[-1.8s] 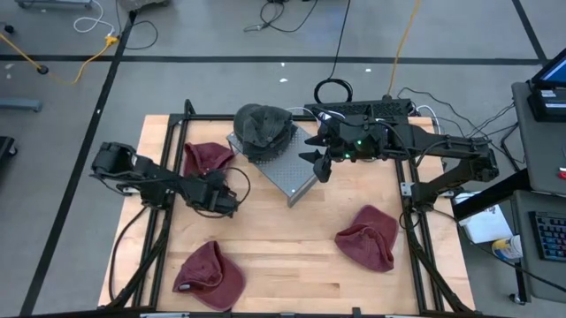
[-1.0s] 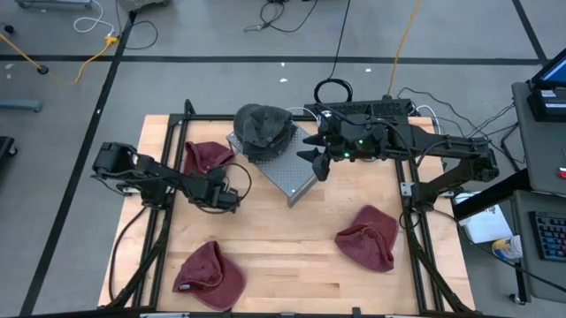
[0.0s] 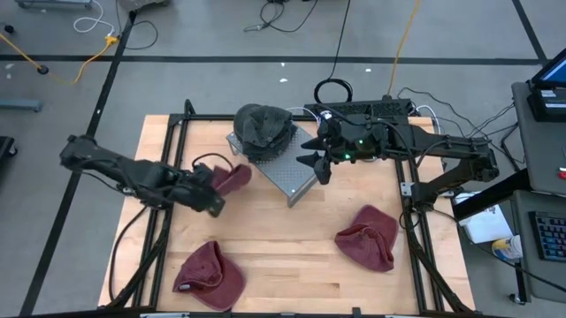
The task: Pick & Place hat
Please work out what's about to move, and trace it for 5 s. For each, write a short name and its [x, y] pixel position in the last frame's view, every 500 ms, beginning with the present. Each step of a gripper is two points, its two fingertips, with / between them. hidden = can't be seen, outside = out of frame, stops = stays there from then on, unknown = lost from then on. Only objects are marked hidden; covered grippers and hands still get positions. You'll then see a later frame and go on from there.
maroon baseball cap: [224, 181] [228, 167] [232, 153] [224, 133] [236, 121] [280, 120] [326, 122] [335, 129] [336, 142] [336, 153] [335, 159]
robot's left gripper: [220, 195]/[220, 195] [221, 206]/[221, 207] [208, 187]/[208, 187] [196, 168]/[196, 168] [208, 167]/[208, 167] [260, 166]/[260, 166] [296, 167]/[296, 167] [302, 158]/[302, 161] [311, 162]/[307, 170] [299, 171]/[294, 175] [290, 167]/[282, 171]
robot's right gripper: [297, 158]/[302, 147] [294, 162]/[297, 152] [318, 202]/[313, 194] [301, 184]/[296, 175] [321, 167]/[305, 163] [326, 158]/[311, 154] [344, 158]/[324, 154] [338, 152]/[337, 152] [363, 151]/[363, 151] [381, 173]/[381, 173] [381, 178]/[381, 178]

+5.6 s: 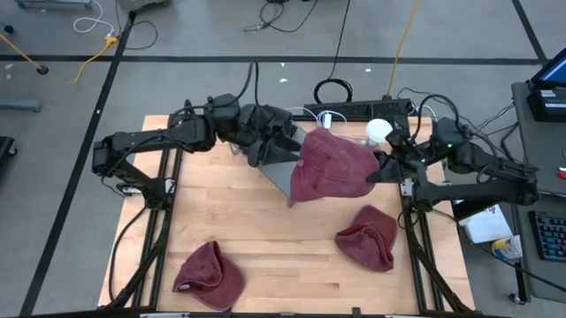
maroon baseball cap: [333, 167] [330, 164] [327, 164] [292, 162] [278, 157] [282, 160] [288, 166] [294, 165] [295, 159] [298, 164] [299, 161]
robot's left gripper: [303, 150]/[296, 159] [300, 167]/[290, 176] [296, 167]/[295, 167] [292, 152]/[292, 152] [285, 142]/[284, 142] [286, 149]/[286, 150] [290, 158]/[289, 159] [293, 158]/[292, 159] [295, 138]/[294, 140] [300, 150]/[299, 151] [294, 141]/[294, 142]
robot's right gripper: [366, 179]/[366, 179] [360, 177]/[360, 177] [360, 175]/[359, 175] [382, 196]/[379, 194] [395, 196]/[390, 193] [381, 172]/[378, 167] [381, 143]/[380, 137] [370, 145]/[371, 139] [363, 147]/[364, 141] [363, 144]/[364, 139] [363, 140]/[365, 135]

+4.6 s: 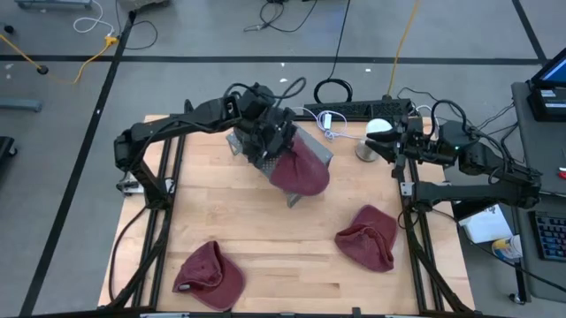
maroon baseball cap: [299, 166] [299, 160] [297, 155] [297, 155] stops
robot's left gripper: [298, 151]/[297, 152] [293, 138]/[292, 139] [287, 132]/[287, 133] [288, 132]/[287, 133] [287, 131]/[287, 132] [289, 131]/[288, 132] [291, 127]/[288, 133] [286, 116]/[287, 130] [286, 114]/[294, 127] [297, 125]/[304, 137] [300, 129]/[307, 141]
robot's right gripper: [364, 142]/[365, 136] [363, 140]/[365, 135] [359, 141]/[360, 136] [323, 170]/[325, 164] [329, 182]/[331, 177] [321, 185]/[323, 180] [316, 185]/[318, 180] [315, 186]/[317, 181] [313, 185]/[315, 180] [313, 185]/[314, 180] [329, 189]/[333, 185]

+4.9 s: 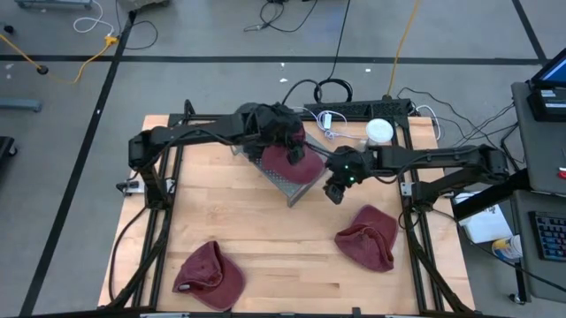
maroon baseball cap: [369, 238] [369, 238] [369, 238] [369, 238] [369, 238] [368, 240] [367, 239] [359, 228] [339, 197] [335, 147] [342, 107]
robot's left gripper: [300, 130]/[307, 142] [301, 123]/[307, 136] [295, 120]/[297, 135] [281, 148]/[278, 161] [286, 172]/[285, 186] [284, 177]/[284, 190] [281, 186]/[280, 199] [279, 186]/[279, 194] [277, 181]/[281, 181] [285, 169]/[287, 166] [291, 133]/[291, 127]
robot's right gripper: [322, 188]/[325, 184] [347, 194]/[350, 190] [352, 201]/[351, 195] [368, 213]/[363, 202] [366, 215]/[360, 205] [363, 221]/[358, 214] [364, 217]/[363, 217] [371, 203]/[371, 203] [364, 182]/[364, 181] [369, 131]/[369, 131] [379, 106]/[379, 106]

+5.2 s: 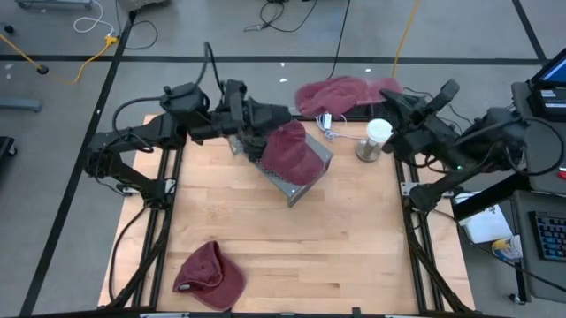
maroon baseball cap: [343, 95] [329, 79] [323, 78] [324, 76] [321, 78] [310, 82] [291, 88] [281, 115] [259, 162] [277, 144] [282, 140]
robot's left gripper: [290, 115]/[287, 109] [287, 101]/[279, 92] [285, 91]/[276, 80] [276, 72]/[267, 63] [280, 74]/[279, 73] [269, 60]/[269, 59] [263, 53]/[262, 53] [269, 83]/[269, 83] [246, 140]/[246, 140] [261, 131]/[261, 131] [264, 146]/[264, 146]
robot's right gripper: [379, 93]/[379, 93] [366, 80]/[366, 80] [355, 81]/[355, 80] [364, 76]/[364, 76] [357, 82]/[357, 81] [352, 87]/[358, 82] [331, 134]/[338, 122] [326, 146]/[332, 135] stops

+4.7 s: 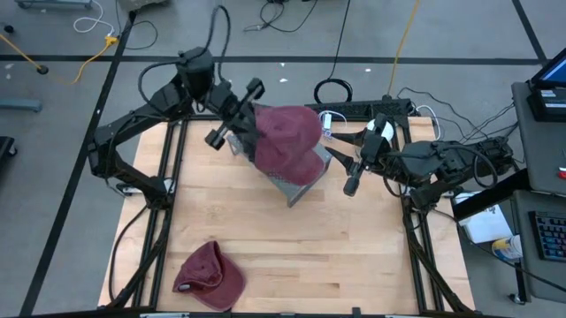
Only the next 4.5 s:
maroon baseball cap: [285, 137] [280, 143] [275, 149] [275, 158] [291, 157] [298, 148] [299, 147] [296, 150] [295, 152] [293, 153]
robot's left gripper: [263, 134]/[263, 134] [273, 142]/[273, 142] [267, 143]/[267, 143] [273, 155]/[273, 156] [297, 138]/[297, 138] [302, 126]/[302, 126] [301, 128]/[301, 128] [300, 133]/[300, 133] [291, 130]/[291, 130] [287, 133]/[288, 133]
robot's right gripper: [326, 146]/[331, 135] [326, 145]/[331, 134] [326, 145]/[331, 134] [326, 146]/[331, 134] [326, 145]/[331, 134] [326, 134]/[331, 124] [326, 127]/[332, 116] stops

